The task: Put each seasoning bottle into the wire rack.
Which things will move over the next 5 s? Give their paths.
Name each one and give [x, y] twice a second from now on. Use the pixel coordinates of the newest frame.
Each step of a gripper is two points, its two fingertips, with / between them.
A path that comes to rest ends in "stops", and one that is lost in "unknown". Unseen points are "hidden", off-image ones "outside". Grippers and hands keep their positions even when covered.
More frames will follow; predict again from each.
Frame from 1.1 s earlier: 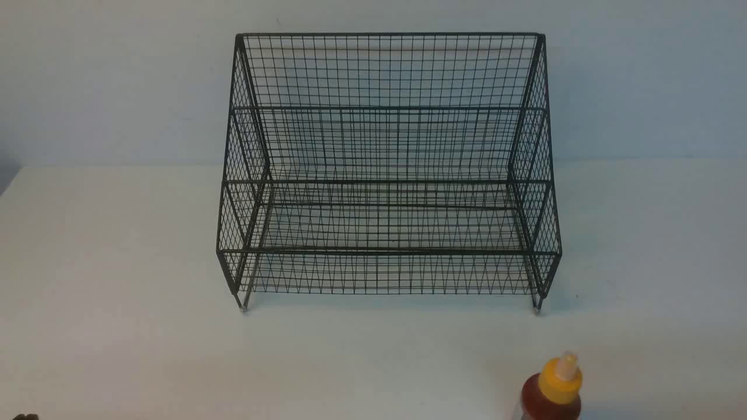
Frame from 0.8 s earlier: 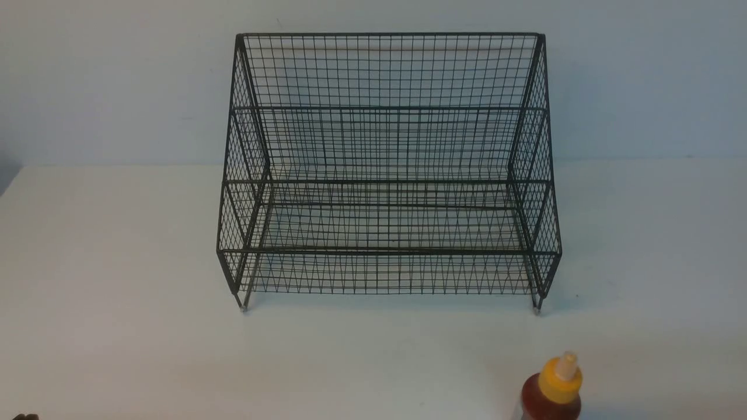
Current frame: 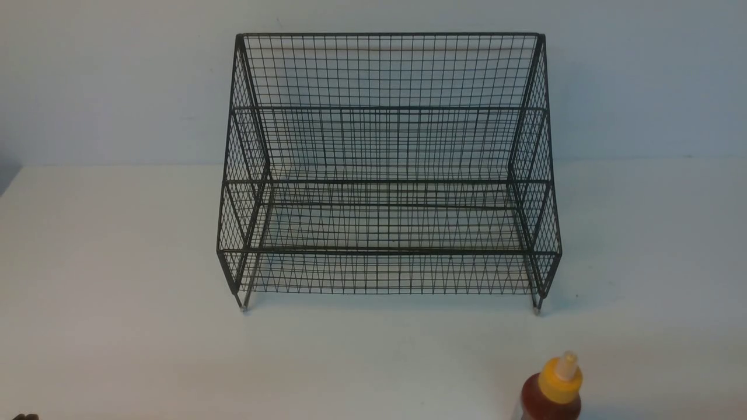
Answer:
red sauce bottle with yellow cap: [549, 413] [549, 413] [549, 413] [549, 413] [549, 413] [550, 414] [555, 416] [563, 259] [521, 190] [514, 220] [519, 227]
robot's right gripper: outside outside outside [672, 396]/[676, 393] outside/[626, 380] [542, 397]/[585, 366] [558, 414]/[577, 393] [582, 216]/[604, 193] [519, 163]/[541, 144] [500, 189]/[523, 176] [517, 184]/[545, 177]

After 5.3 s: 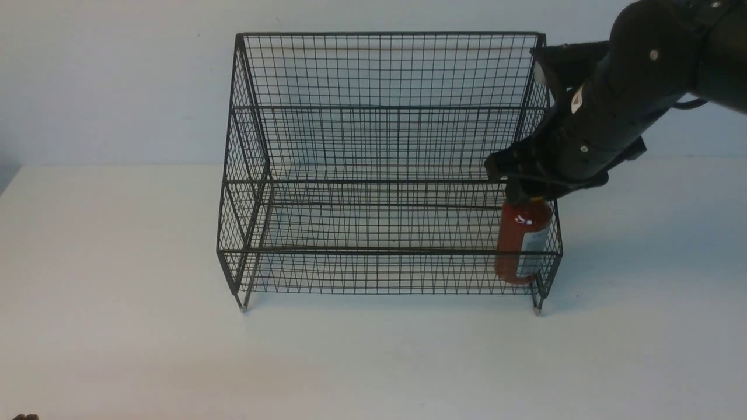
robot's right gripper: [517, 196]/[545, 191] [514, 194]/[568, 182] [536, 150]/[596, 135] [676, 86]/outside outside outside outside outside outside stops

